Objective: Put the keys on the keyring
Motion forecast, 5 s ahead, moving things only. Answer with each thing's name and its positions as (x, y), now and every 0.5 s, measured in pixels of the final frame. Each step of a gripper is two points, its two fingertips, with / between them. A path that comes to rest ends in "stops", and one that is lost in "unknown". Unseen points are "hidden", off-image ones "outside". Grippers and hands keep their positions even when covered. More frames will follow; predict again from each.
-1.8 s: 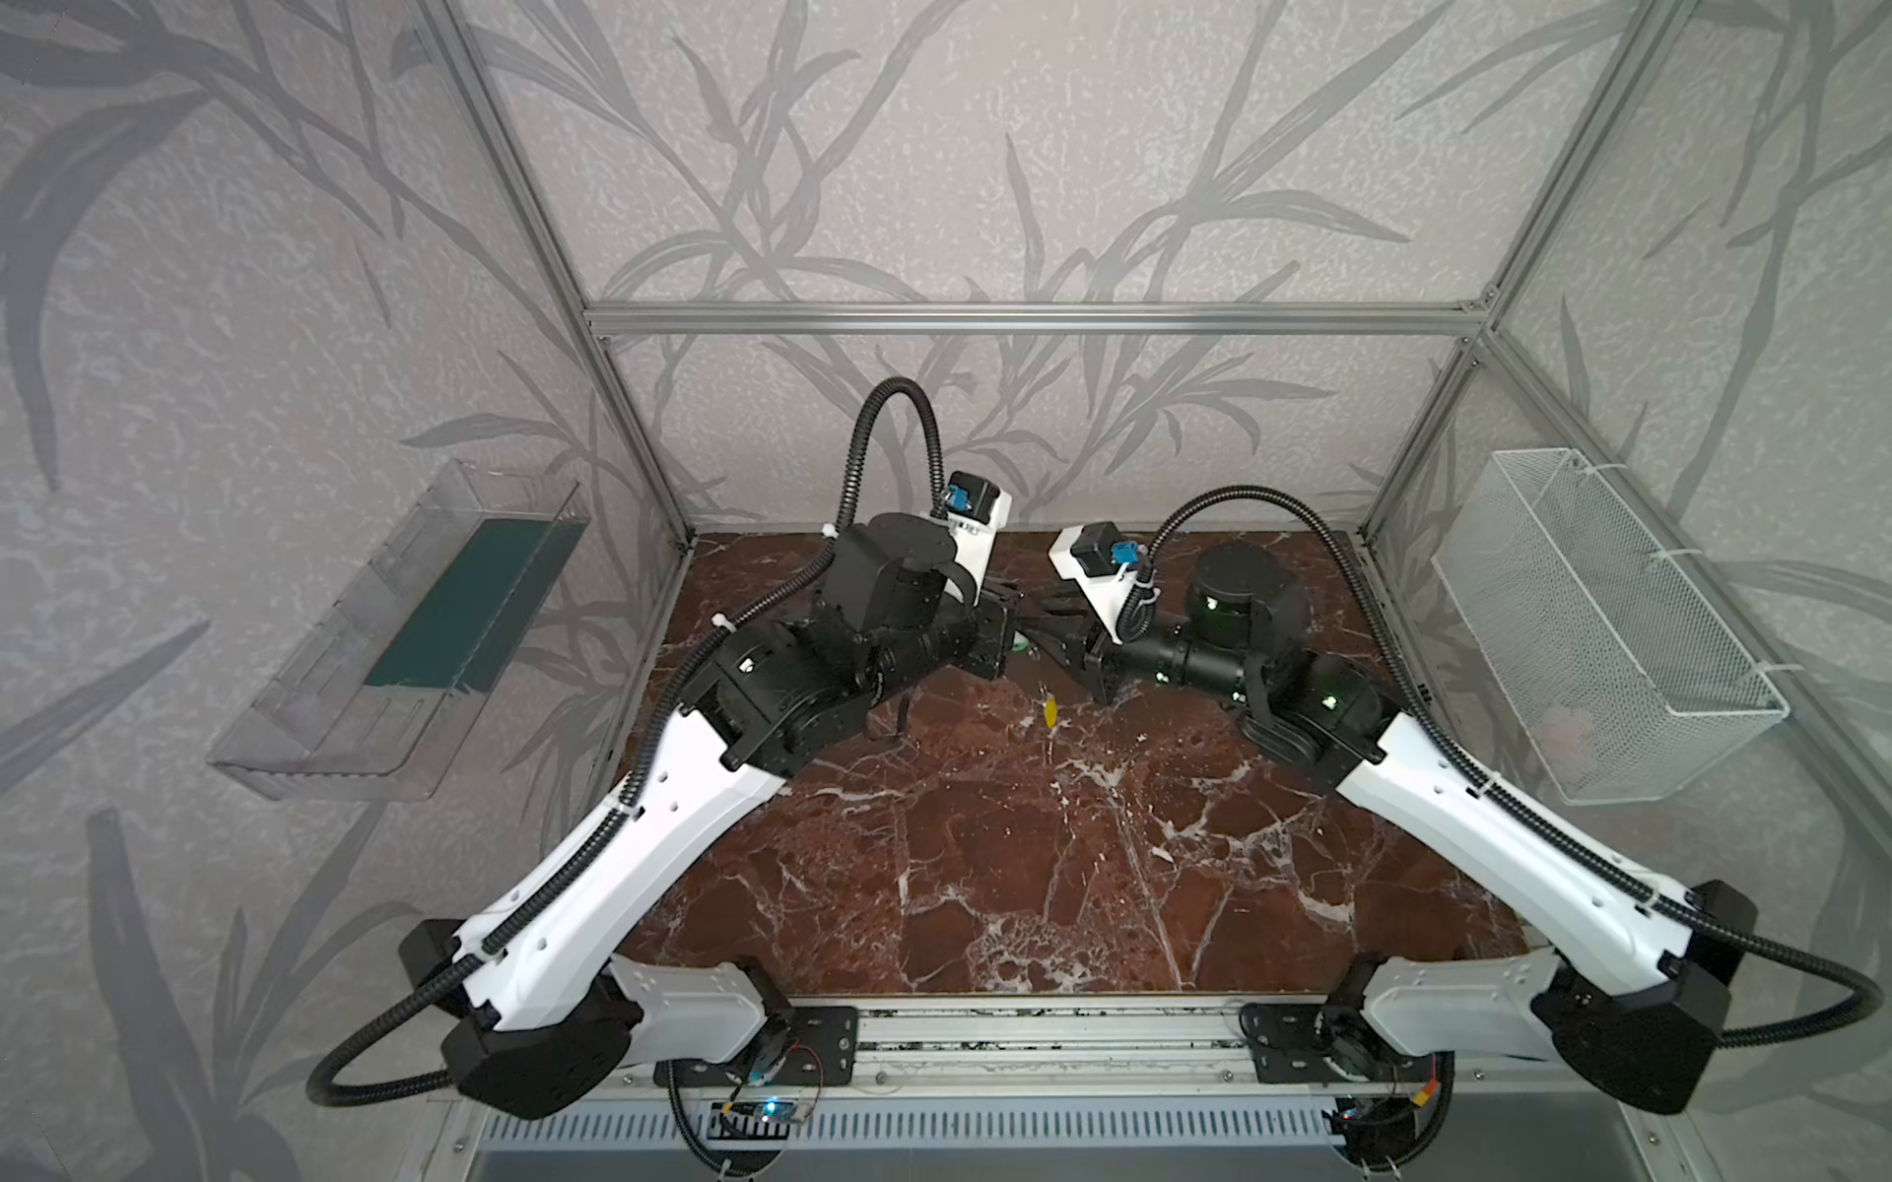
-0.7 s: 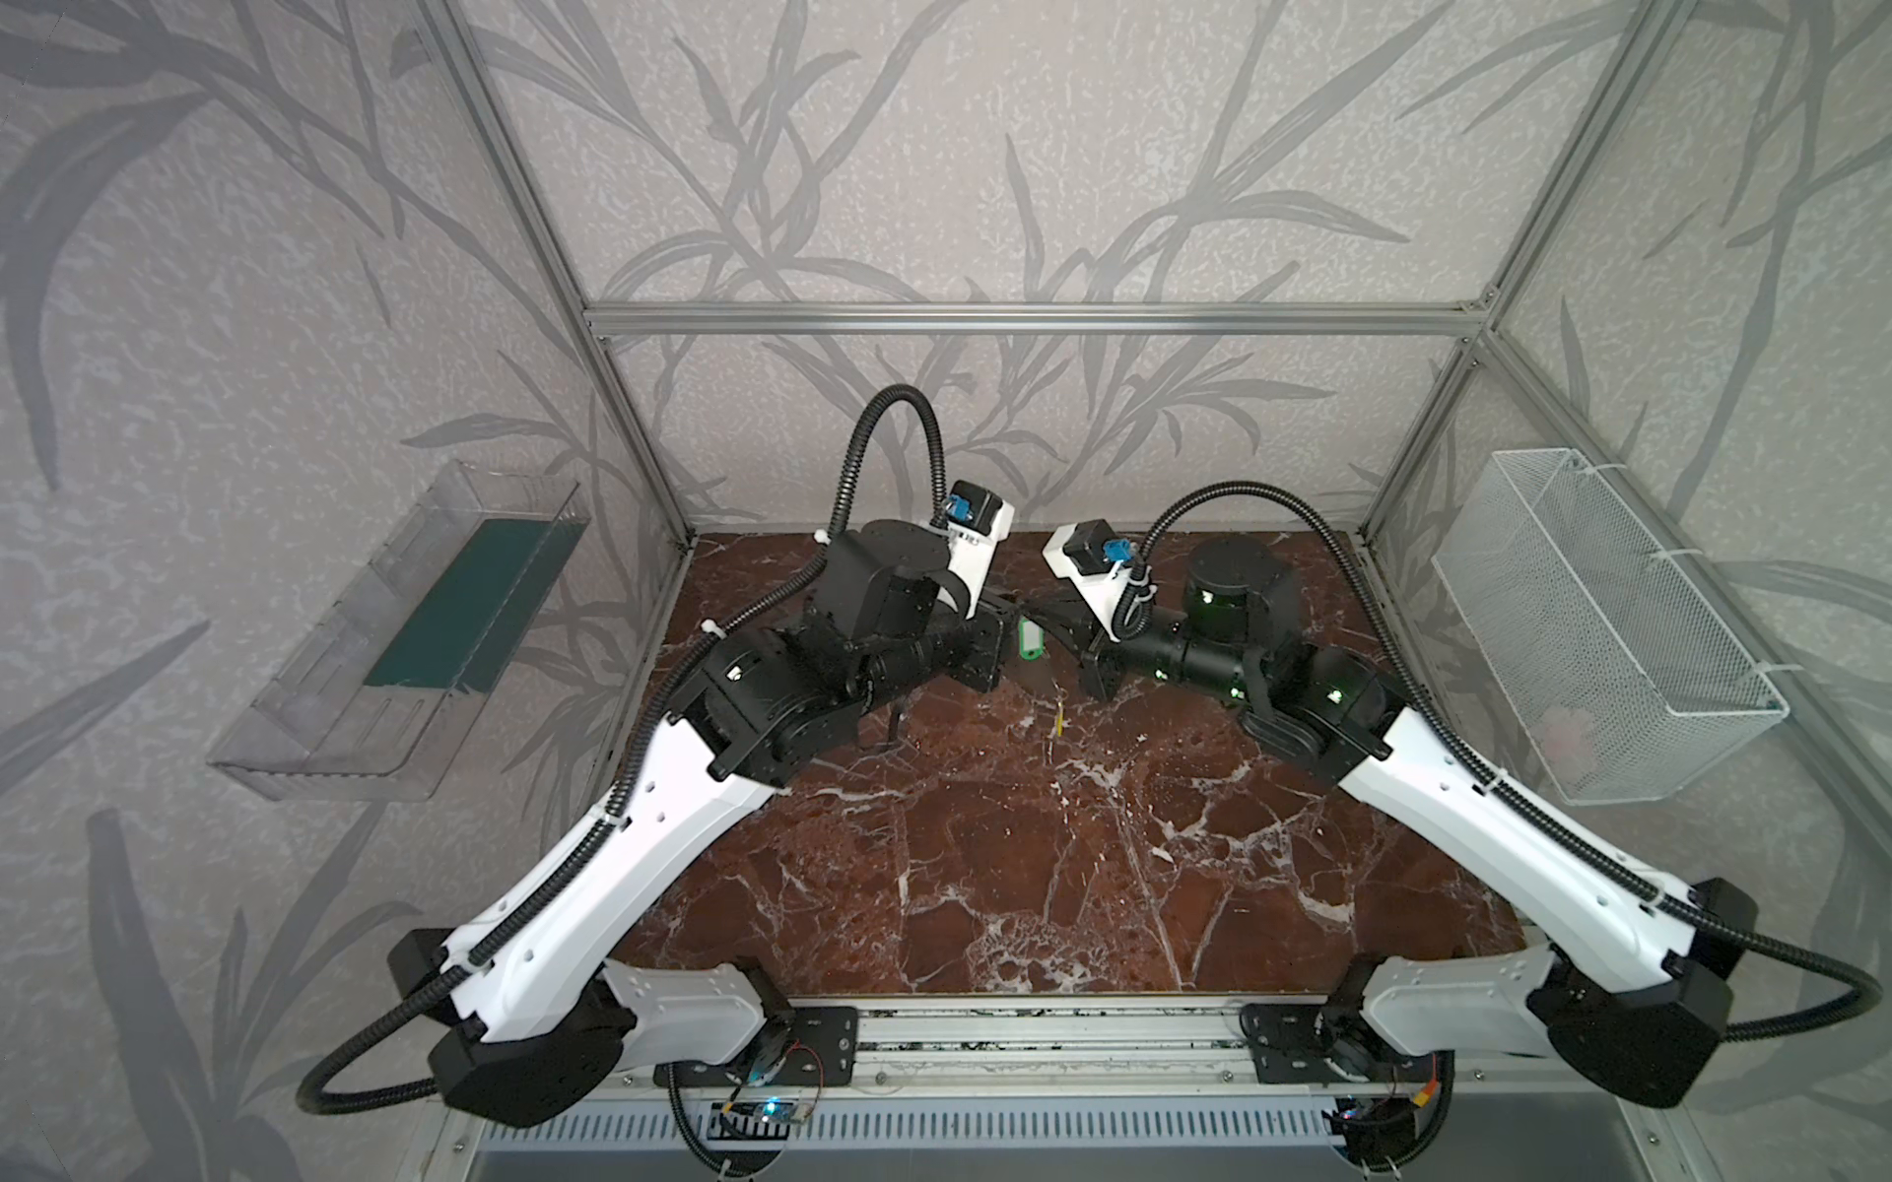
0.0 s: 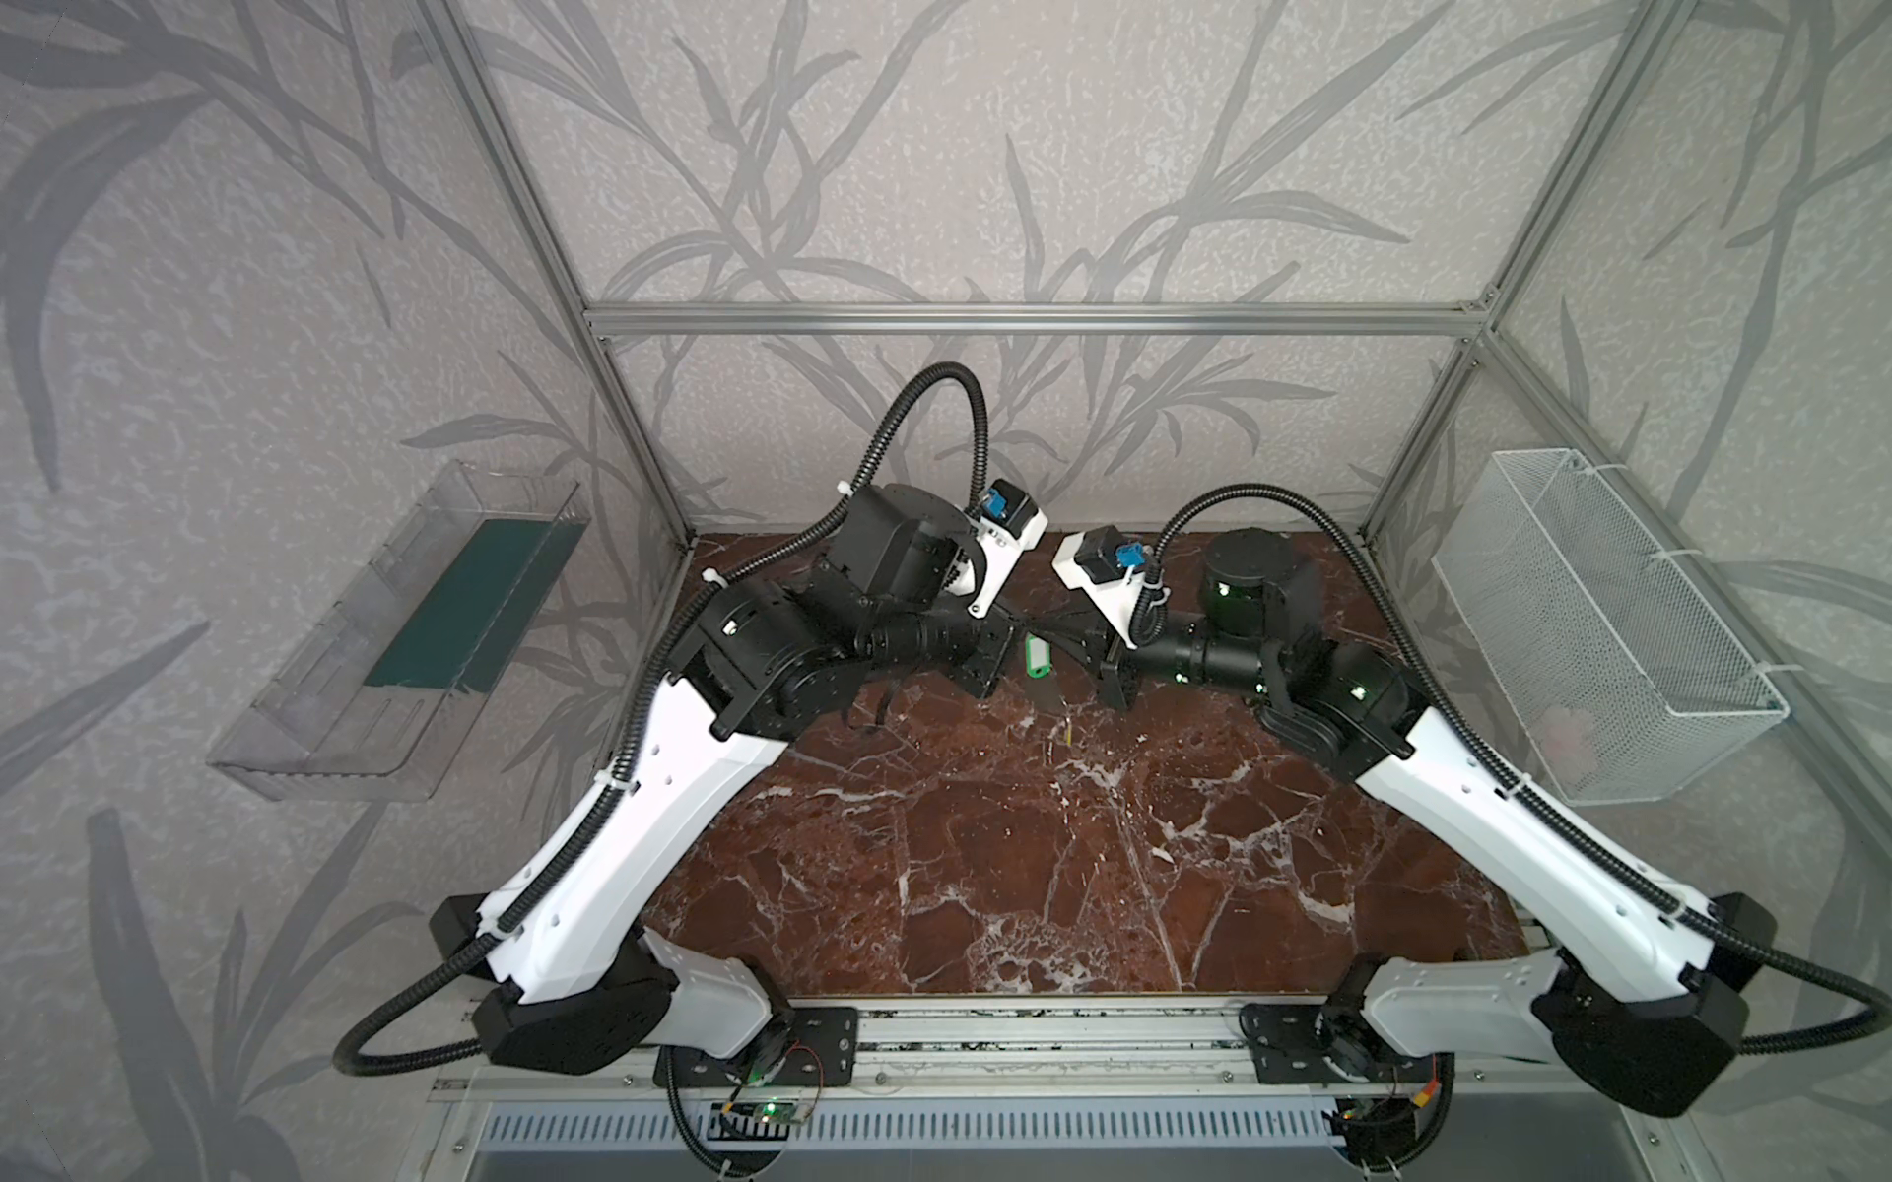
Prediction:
key with yellow tag: (1058, 733) (1059, 742) (1062, 741) (1065, 742) (1061, 753) (1073, 751) (1076, 759) (1059, 721) (1081, 716) (1120, 771) (1087, 793)
flat metal keyring holder: (1049, 668) (1053, 678) (1054, 683) (1058, 686) (1057, 685) (1063, 683) (1067, 683) (1062, 670) (1066, 673) (1074, 695) (1071, 711)
left gripper: (1023, 621)/(1023, 629) (1025, 635)/(1025, 643) (1022, 645)/(1022, 651) (1035, 645)/(1035, 651) (1047, 626)/(1047, 632) (1052, 621)/(1052, 627) (1050, 618)/(1050, 624) (1049, 627)/(1049, 633) (1049, 626)/(1049, 632) (1051, 631)/(1051, 637) (1059, 650)/(1059, 656)
right gripper: (1029, 618)/(1029, 626) (1034, 635)/(1034, 644) (1034, 649)/(1034, 658) (1053, 650)/(1052, 663) (1090, 626)/(1086, 658) (1086, 636)/(1078, 666) (1069, 638)/(1062, 660) (1070, 648)/(1066, 669) (1075, 641)/(1072, 667) (1094, 630)/(1079, 663) (1078, 637)/(1076, 655)

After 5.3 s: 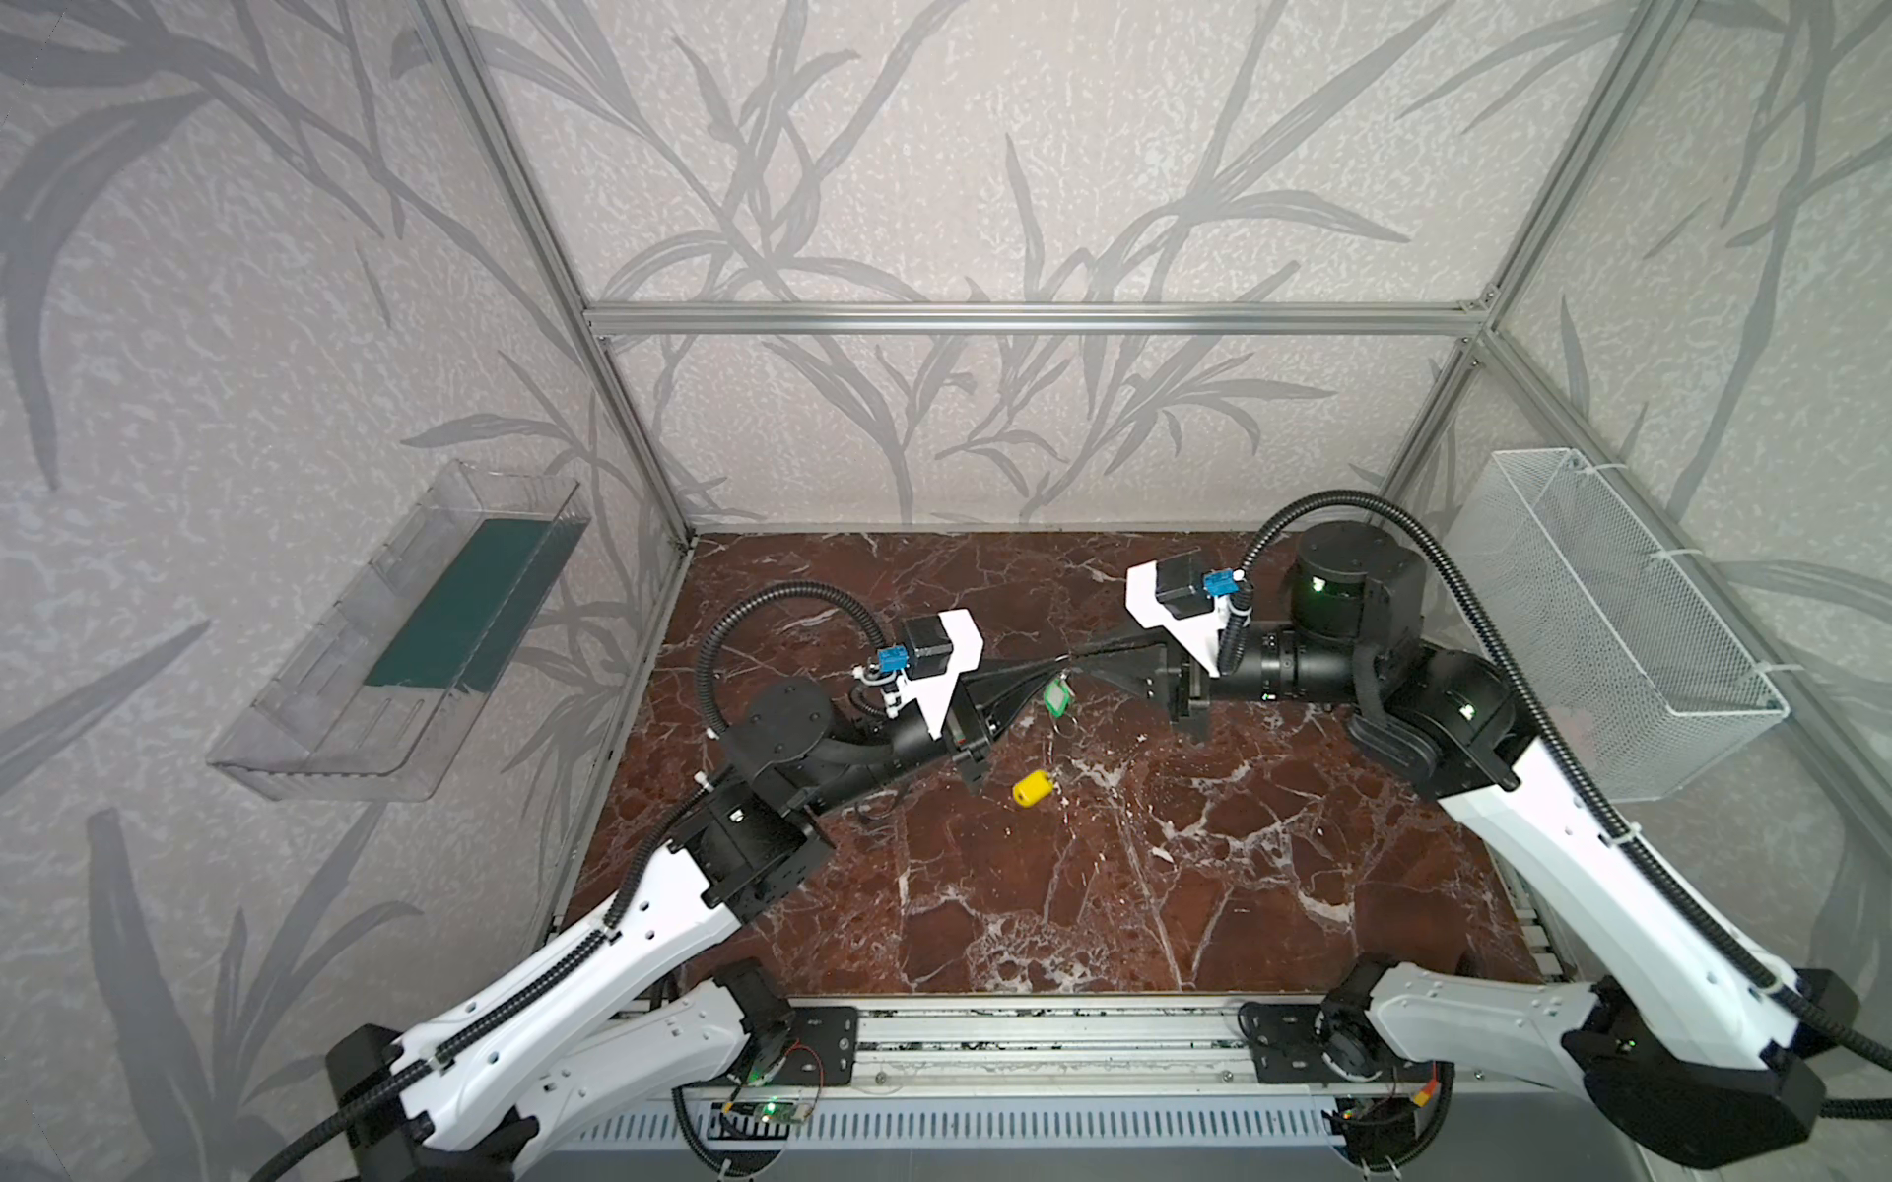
key with green tag: (1055, 694) (1064, 700) (1055, 674) (1055, 672) (1055, 671) (1047, 667) (1032, 663) (1024, 664) hidden hidden hidden
key with yellow tag: (1032, 786) (1076, 830) (1055, 780) (1051, 776) (1046, 771) (1045, 778) (1033, 776) (1024, 774) (1014, 771) stops
flat metal keyring holder: (1055, 718) (1073, 736) (1058, 697) (1058, 696) (1058, 694) (1051, 694) (1042, 692) (1034, 691) (1026, 690) stops
left gripper: (1061, 659)/(1061, 665) (1064, 659)/(1064, 665) (1014, 641)/(1023, 668) (1029, 638)/(1039, 662) (1044, 635)/(1055, 656) (1044, 637)/(1054, 653) (1033, 636)/(1040, 649) (1024, 637)/(1030, 649) (1019, 637)/(1026, 649) stops
right gripper: (1067, 650)/(1067, 662) (1067, 656)/(1067, 665) (1064, 626)/(1064, 635) (1064, 625)/(1064, 634) (1064, 624)/(1064, 632) (1058, 624)/(1058, 632) (1054, 628)/(1054, 637) (1046, 632)/(1046, 640) (1039, 632)/(1039, 641) stops

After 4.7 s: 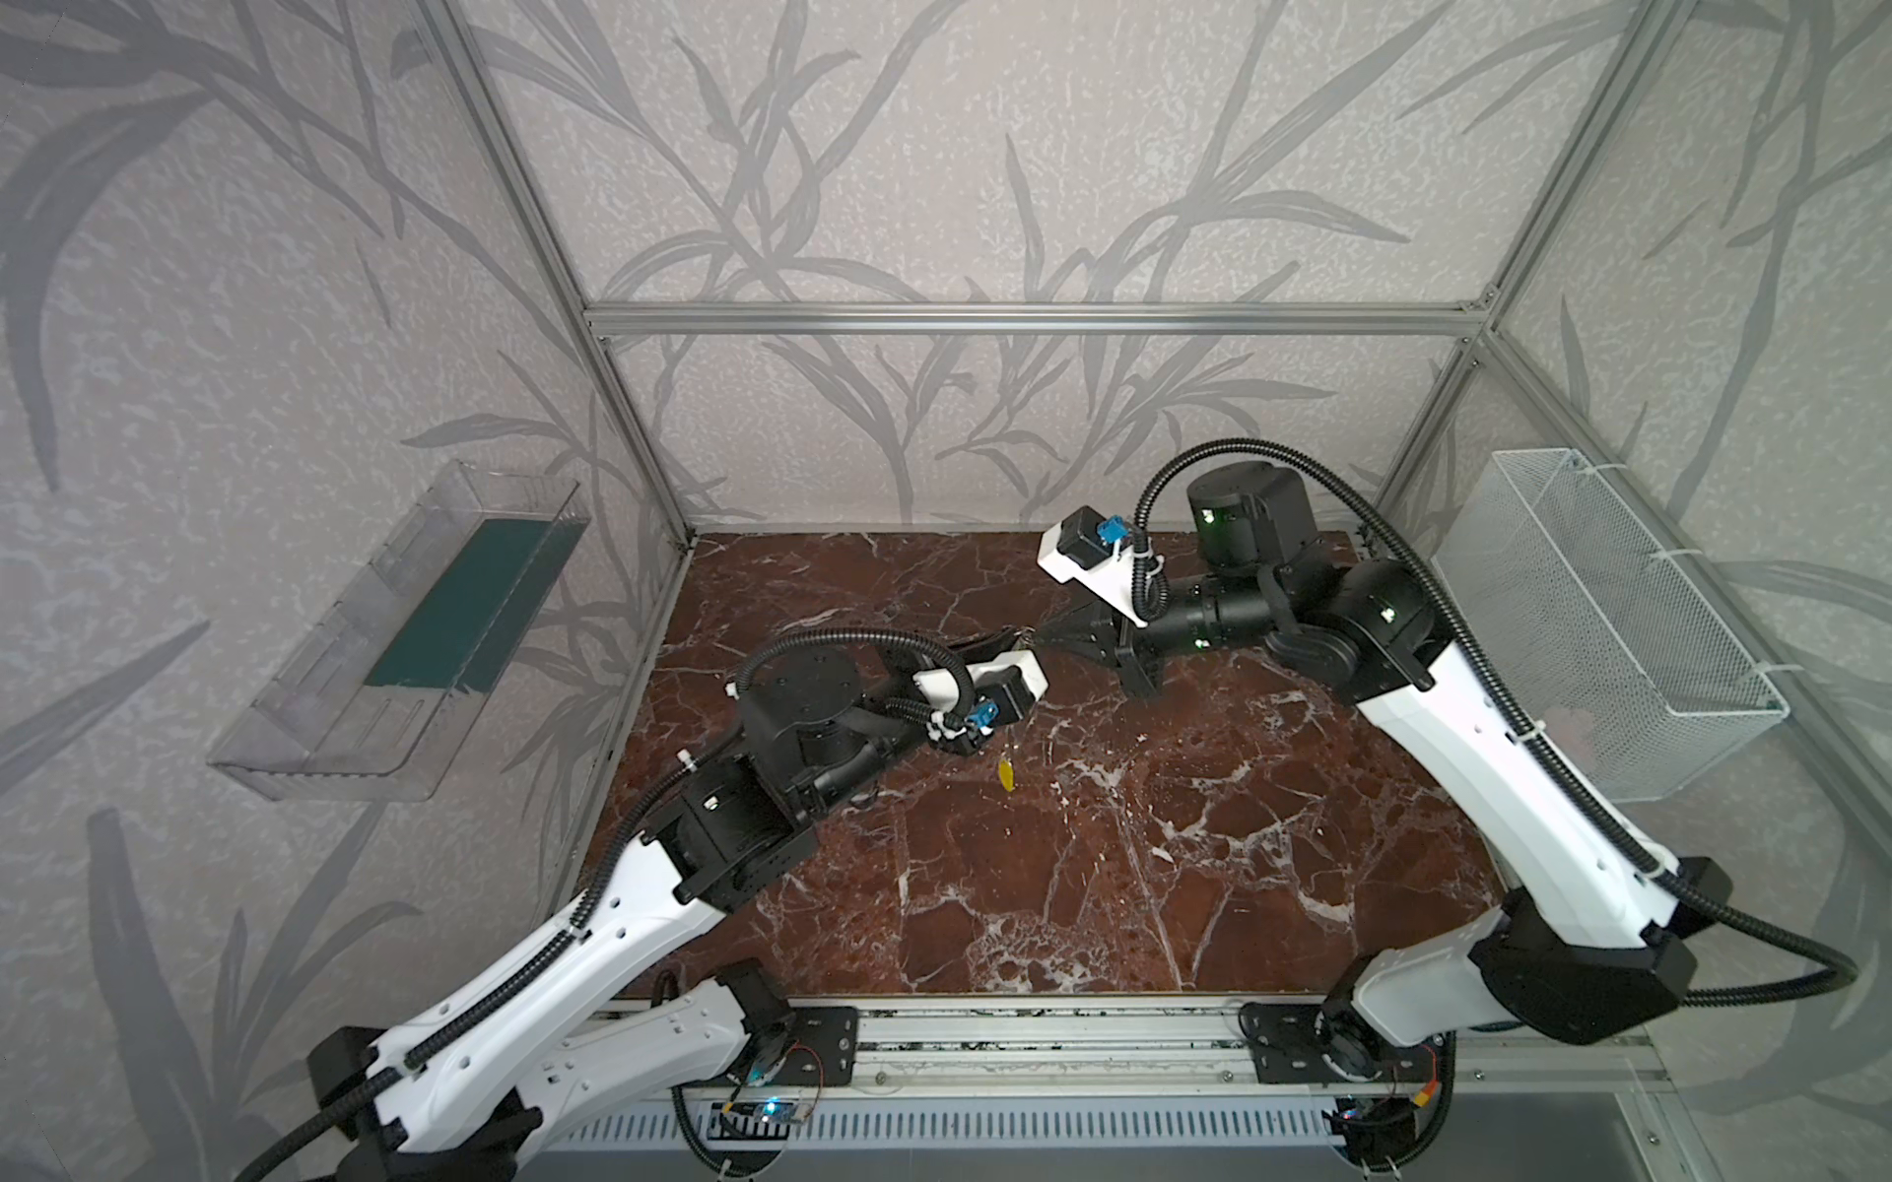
key with green tag: hidden hidden hidden hidden hidden hidden (1023, 712) (1026, 668) (1055, 638) (1075, 639) (1075, 642)
key with yellow tag: (1005, 774) (1001, 770) (998, 773) (995, 782) (995, 785) hidden hidden (1023, 759) (1057, 755) (1102, 791) (1094, 790)
flat metal keyring holder: (1017, 689) (1013, 689) (1010, 691) (1007, 694) (1005, 697) (1014, 697) (1023, 696) (1029, 689) (1061, 661) (1088, 661) (1089, 663)
left gripper: (1014, 629)/(1020, 641) (1014, 627)/(1018, 637) (1012, 627)/(1015, 636) (1008, 628)/(1011, 637) (1005, 629)/(1008, 639) (990, 615)/(1004, 643) (969, 604)/(995, 646) (940, 635)/(967, 662) (938, 635)/(959, 659) (947, 628)/(970, 647) (964, 602)/(987, 625)
right gripper: (1032, 629)/(1032, 638) (1028, 627)/(1028, 636) (1025, 630)/(1025, 639) (1024, 636)/(1024, 645) (1023, 641)/(1023, 650) (1027, 654)/(1027, 663) (1033, 663)/(1033, 672) (1044, 626)/(1044, 635) (1076, 592)/(1076, 601) stops

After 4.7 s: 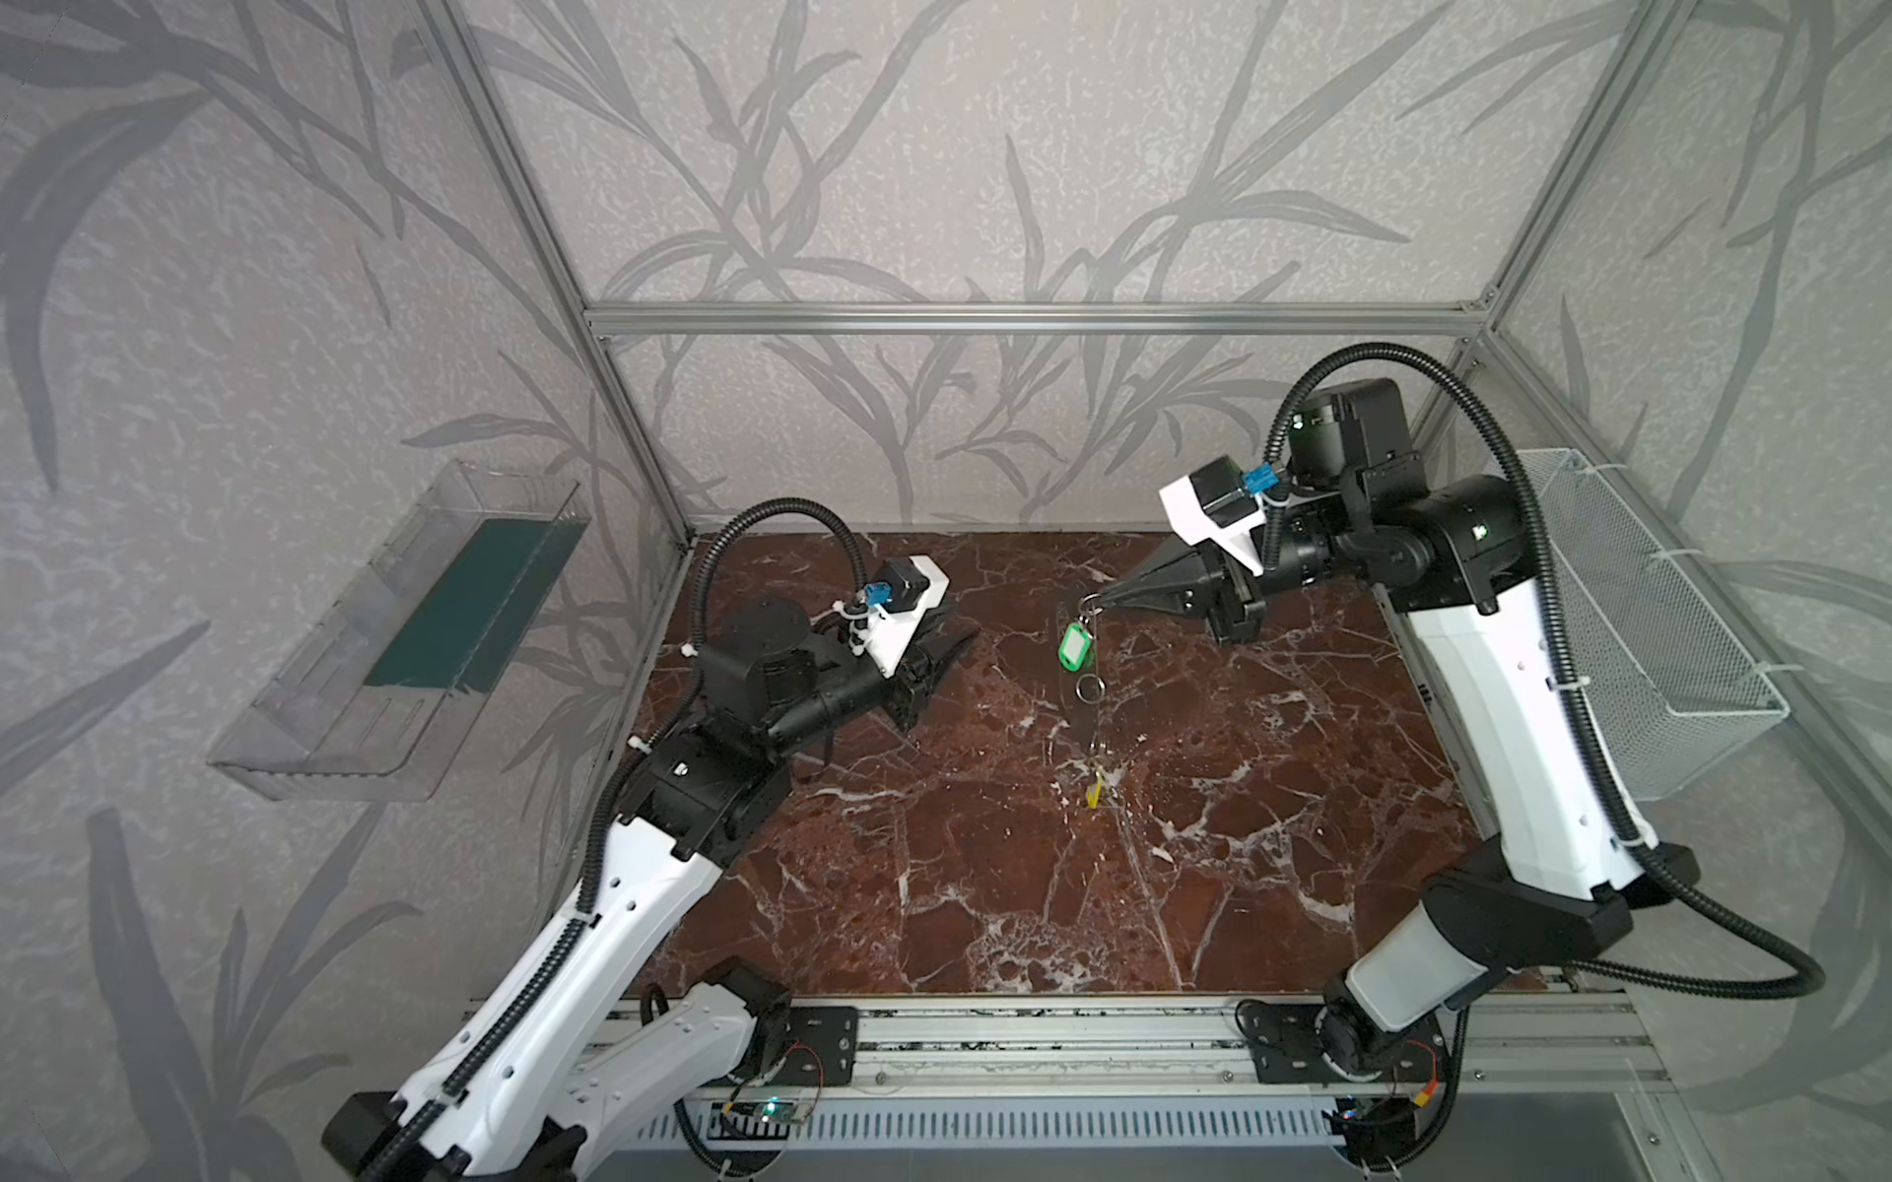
key with green tag: (1076, 641) (1074, 644) (1071, 646) (1066, 648) (1058, 650) (1058, 646) (1053, 643) (1044, 645) (1034, 661) (1031, 679) (1038, 680)
key with yellow tag: (1094, 792) (1094, 788) (1094, 785) (1089, 778) (1079, 768) (1079, 751) (1058, 725) (1038, 722) (996, 726) (959, 706) (959, 684)
flat metal keyring holder: (1091, 662) (1087, 663) (1084, 664) (1078, 665) (1070, 665) (1064, 660) (1051, 654) (1032, 645) (1001, 639) (995, 641) (1010, 628)
left gripper: (949, 612)/(979, 629) (977, 594)/(995, 621) (1005, 577)/(1011, 613) (1026, 583)/(1028, 625) (1038, 615)/(1044, 656) (1045, 615)/(1046, 650) (1045, 618)/(1042, 639) (1021, 622)/(1019, 633) (983, 627)/(984, 636) (977, 632)/(980, 642) (990, 618)/(993, 630)
right gripper: (1091, 594)/(1091, 603) (1087, 596)/(1087, 605) (1084, 599)/(1084, 607) (1077, 600)/(1077, 609) (1067, 600)/(1067, 609) (1067, 600)/(1067, 609) (1064, 599)/(1064, 608) (1067, 592)/(1069, 610) (1108, 573)/(1113, 623) (1082, 577)/(1081, 622) (1053, 598)/(1051, 634)

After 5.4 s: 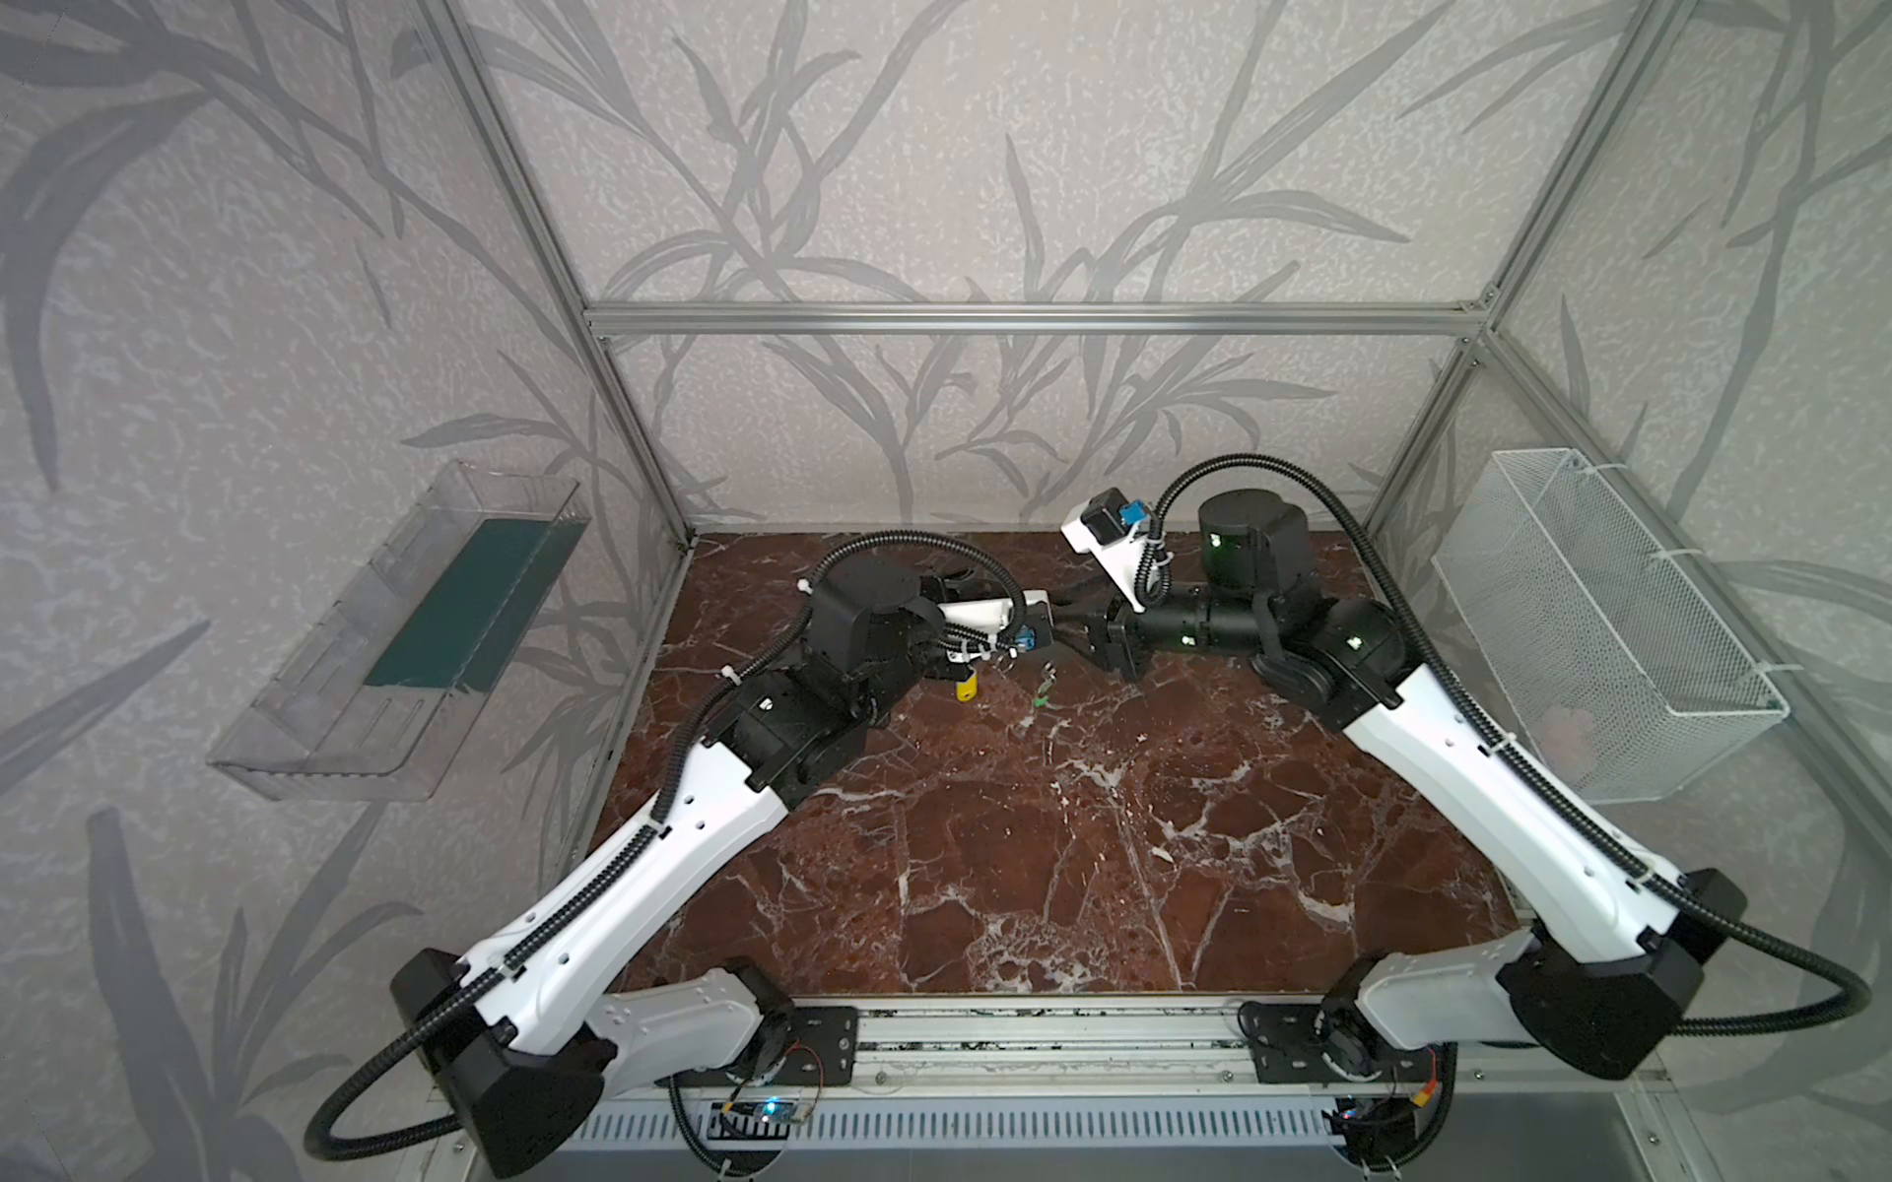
key with green tag: (1044, 686) (1058, 671) (1067, 662) hidden hidden hidden hidden hidden (1002, 686) (1049, 686) (1079, 680)
key with yellow tag: (967, 686) (976, 680) hidden hidden (1069, 662) (1063, 667) (1007, 660) (964, 653) (993, 644) (1023, 641) (1055, 629)
flat metal keyring holder: (1017, 626) (1023, 626) (1032, 635) (1053, 642) (1079, 630) (1076, 639) (1023, 637) (982, 642) (1014, 653) (1058, 650) (1103, 641)
left gripper: (999, 615)/(1002, 626) (1005, 612)/(1008, 624) (999, 597)/(1005, 632) (950, 641)/(974, 670) (930, 697)/(959, 709) (938, 710)/(967, 715) (937, 723)/(967, 726) (924, 729)/(954, 731) (913, 733)/(943, 733) (925, 733)/(955, 733) (931, 727)/(961, 727)
right gripper: (1053, 600)/(1053, 632) (1053, 600)/(1055, 624) (1049, 594)/(1053, 606) (1078, 605)/(1081, 616) (1105, 635)/(1108, 646) (1097, 652)/(1100, 664) (1042, 660)/(1044, 670) (1000, 662)/(999, 674) (1026, 656)/(1020, 674) (1079, 656)/(1073, 671) (1120, 647)/(1112, 662)

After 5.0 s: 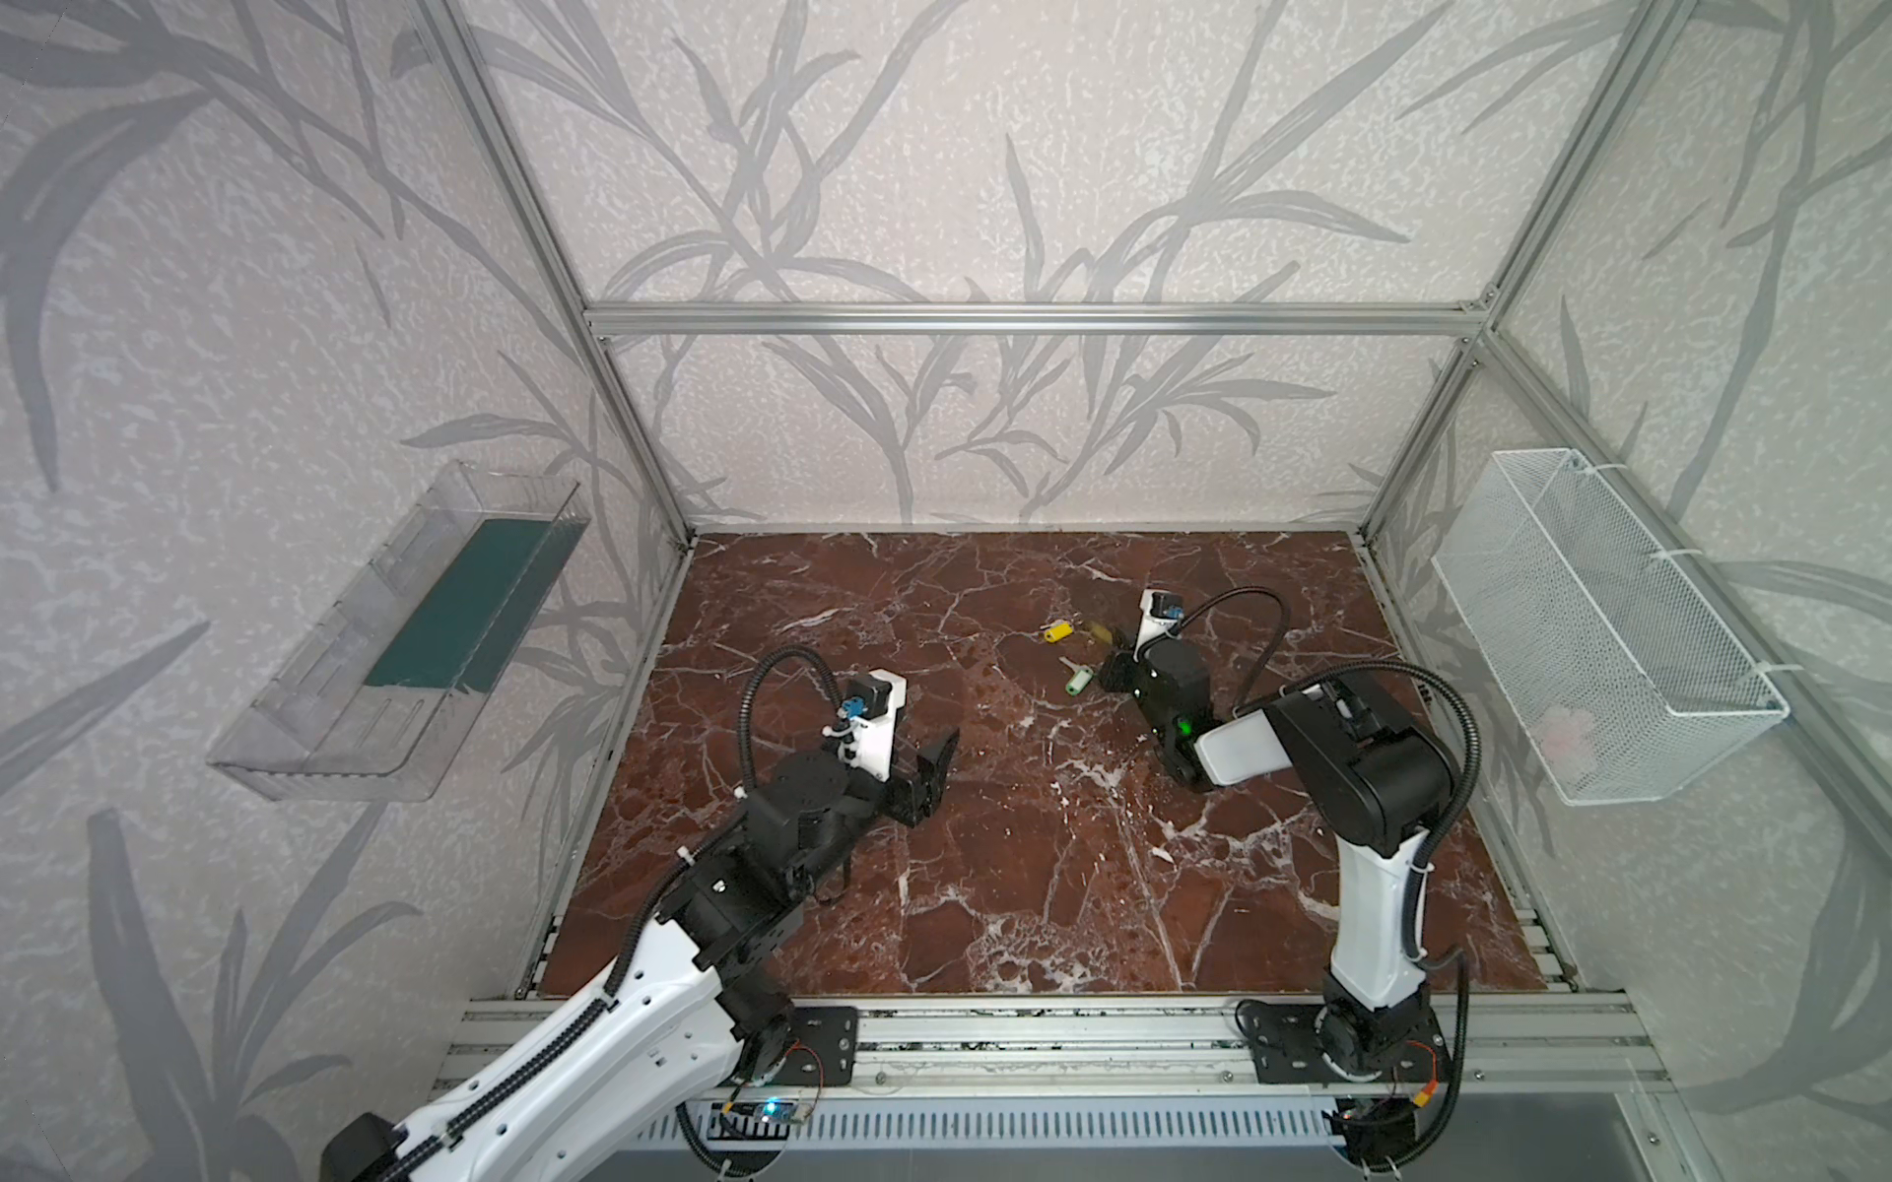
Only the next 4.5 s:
left gripper: (931, 727)/(961, 727) (931, 727)/(961, 727) (928, 724)/(958, 724) (931, 700)/(961, 703) (916, 603)/(946, 609) (849, 641)/(879, 645) (794, 674)/(824, 677) (786, 691)/(819, 691) stops
right gripper: (1120, 647)/(1112, 662) (1135, 638)/(1120, 659) (1165, 629)/(1147, 653) (1194, 621)/(1174, 626) (1227, 635)/(1197, 638) (1250, 647)/(1220, 650) (1268, 656)/(1239, 658) (1268, 653)/(1239, 656) (1274, 644)/(1245, 647) (1277, 666)/(1247, 667)

